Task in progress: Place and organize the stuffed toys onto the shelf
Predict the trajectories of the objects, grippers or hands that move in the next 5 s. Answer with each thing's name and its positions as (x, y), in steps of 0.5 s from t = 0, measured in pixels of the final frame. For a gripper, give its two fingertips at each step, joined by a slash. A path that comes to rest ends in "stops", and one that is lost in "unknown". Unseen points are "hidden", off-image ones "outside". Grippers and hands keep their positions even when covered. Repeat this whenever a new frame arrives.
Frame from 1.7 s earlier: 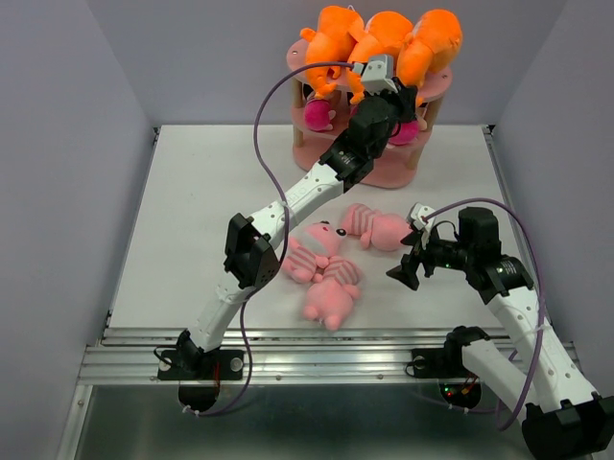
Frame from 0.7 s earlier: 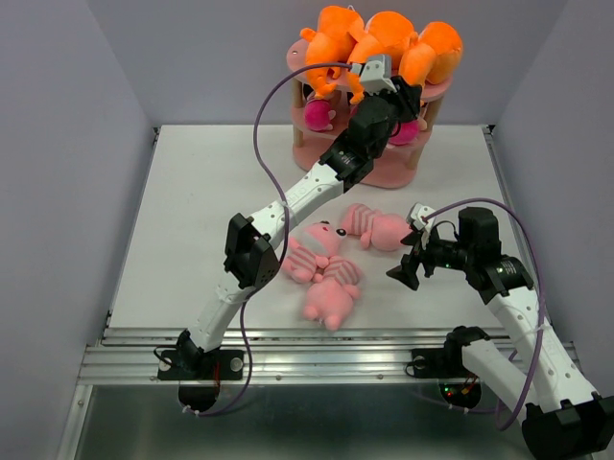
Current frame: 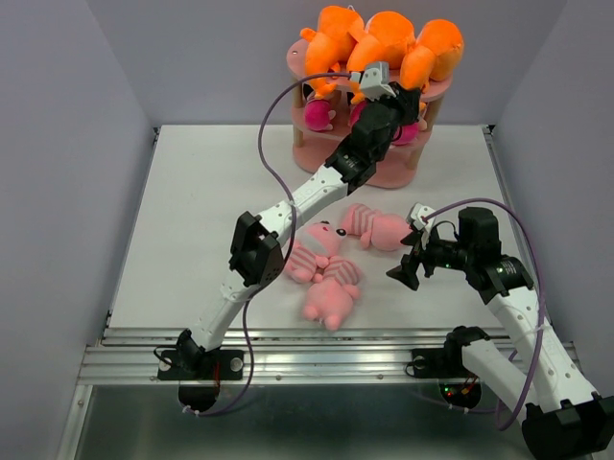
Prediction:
pink striped plush toy: (376, 227) (376, 227) (376, 227) (376, 227) (376, 227) (376, 227) (376, 227) (375, 224) (374, 229) (374, 243) (374, 257)
robot's left gripper: (412, 90)/(416, 89) (405, 87)/(427, 82) (395, 87)/(427, 80) (388, 89)/(422, 82) (362, 97)/(401, 96) (230, 170)/(268, 177) (233, 218)/(268, 229) (237, 218)/(271, 229) (239, 218)/(272, 229) (249, 218)/(280, 230) (285, 234)/(307, 246)
robot's right gripper: (386, 272)/(399, 242) (386, 273)/(399, 244) (385, 273)/(399, 244) (385, 273)/(399, 244) (385, 274)/(398, 244) (386, 277)/(397, 246) (379, 259)/(391, 234) (383, 246)/(399, 223) (392, 237)/(392, 236) (394, 247)/(394, 246) (393, 265)/(394, 263)

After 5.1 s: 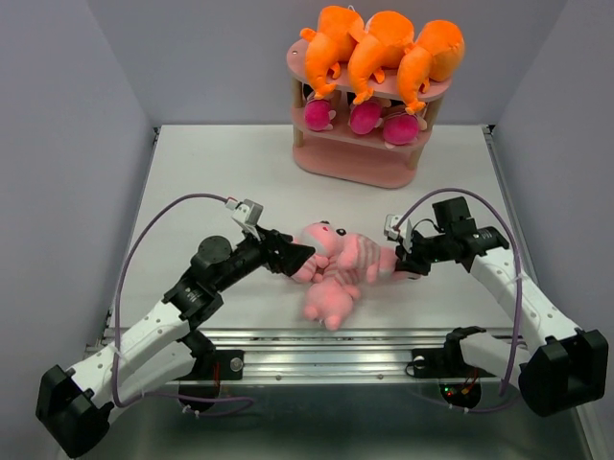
pink striped plush toy: (374, 260) (374, 263) (379, 268) (379, 270) (364, 253) (318, 202) (304, 186) (307, 168) (309, 152) stops
robot's left gripper: (292, 237)/(313, 248) (327, 252)/(347, 260) (351, 254)/(368, 259) (361, 258)/(365, 259) (350, 244)/(350, 244) (289, 195)/(289, 195) (284, 183)/(284, 183) (294, 158)/(294, 158) (298, 144)/(298, 144) (297, 143)/(302, 145) (304, 152)/(304, 152)
robot's right gripper: (393, 267)/(393, 266) (393, 271)/(394, 269) (398, 276)/(398, 274) (399, 278)/(399, 277) (391, 281)/(400, 248) (384, 260)/(403, 232) (387, 248)/(411, 225) (391, 245)/(416, 222) stops

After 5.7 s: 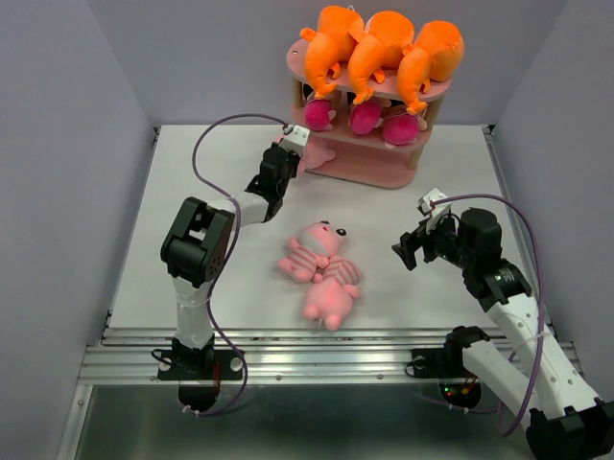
pink striped plush toy: (306, 151) (304, 150) (304, 150) (312, 153) (319, 155) (317, 154) (310, 149) (305, 149) (308, 149) (314, 148) (319, 147)
robot's left gripper: (289, 151)/(289, 151) (292, 149)/(292, 149) (295, 159)/(295, 160) (302, 162)/(303, 163) (308, 162)/(308, 162) (299, 157)/(299, 157) (293, 149)/(293, 149) (291, 157)/(292, 157) (297, 158)/(297, 158) (305, 151)/(305, 152) (307, 151)/(307, 152)

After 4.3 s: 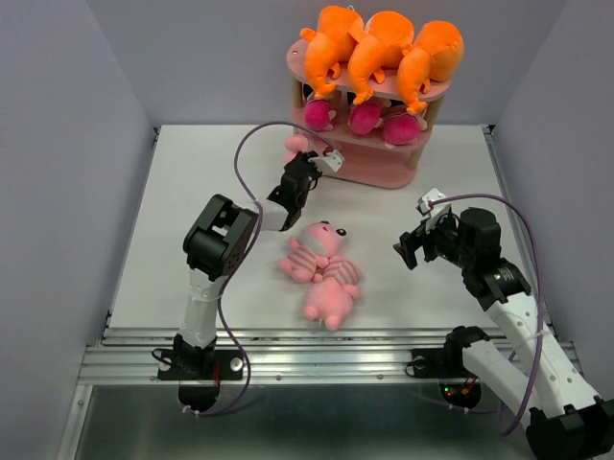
pink striped plush toy: (312, 149) (317, 147) (320, 146) (322, 146) (324, 148) (325, 150) (327, 151) (327, 152) (328, 153) (328, 154) (320, 154)
robot's left gripper: (302, 154)/(302, 154) (308, 152)/(308, 152) (303, 152)/(308, 157) (297, 156)/(308, 169) (300, 149)/(313, 161) (286, 146)/(306, 166) (292, 151)/(308, 173) (298, 146)/(312, 166) (307, 158)/(307, 158) (307, 161)/(307, 161) (303, 162)/(303, 162)

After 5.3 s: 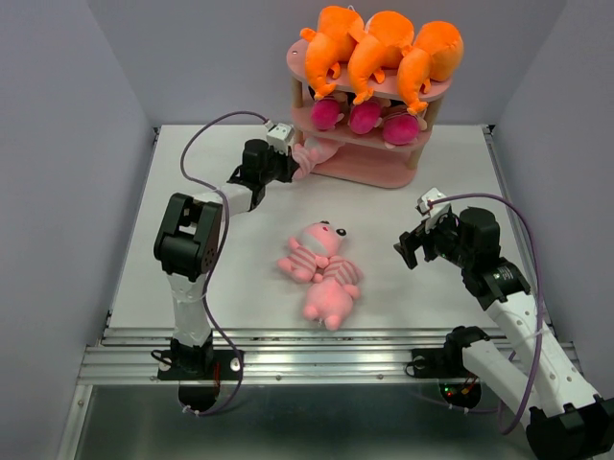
robot's left gripper: (298, 164)/(298, 164) (307, 153)/(307, 153) (314, 158)/(314, 158) (304, 149)/(304, 149) (306, 154)/(306, 154) (311, 160)/(311, 160) (307, 155)/(307, 153) (302, 157)/(303, 149) (296, 164)/(298, 151) (290, 161)/(292, 146) (279, 159)/(283, 145)

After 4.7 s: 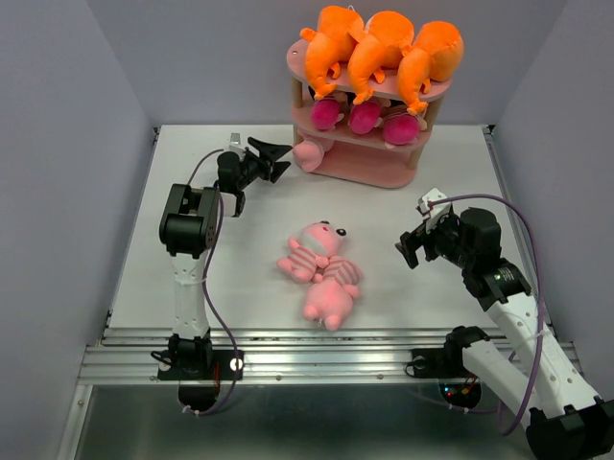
pink striped plush toy: (332, 292) (332, 292) (332, 292) (332, 292) (332, 292) (332, 292) (334, 290) (346, 265) (371, 217) (378, 201) (370, 208)
robot's left gripper: (288, 162)/(290, 146) (269, 152)/(277, 140) (227, 172)/(253, 173) (222, 211)/(251, 219) (211, 213)/(242, 218) (199, 214)/(232, 217) (195, 214)/(229, 216) (218, 209)/(247, 221) (292, 228)/(312, 247) (349, 241)/(376, 259) (363, 233)/(386, 246)
robot's right gripper: (395, 243)/(422, 221) (388, 259)/(407, 230) (391, 307)/(387, 274) (377, 313)/(360, 281) (358, 313)/(342, 282) (348, 319)/(330, 291) (331, 303)/(323, 285) (340, 289)/(339, 285) (373, 206)/(375, 204) (381, 190)/(383, 191) (375, 198)/(376, 199)

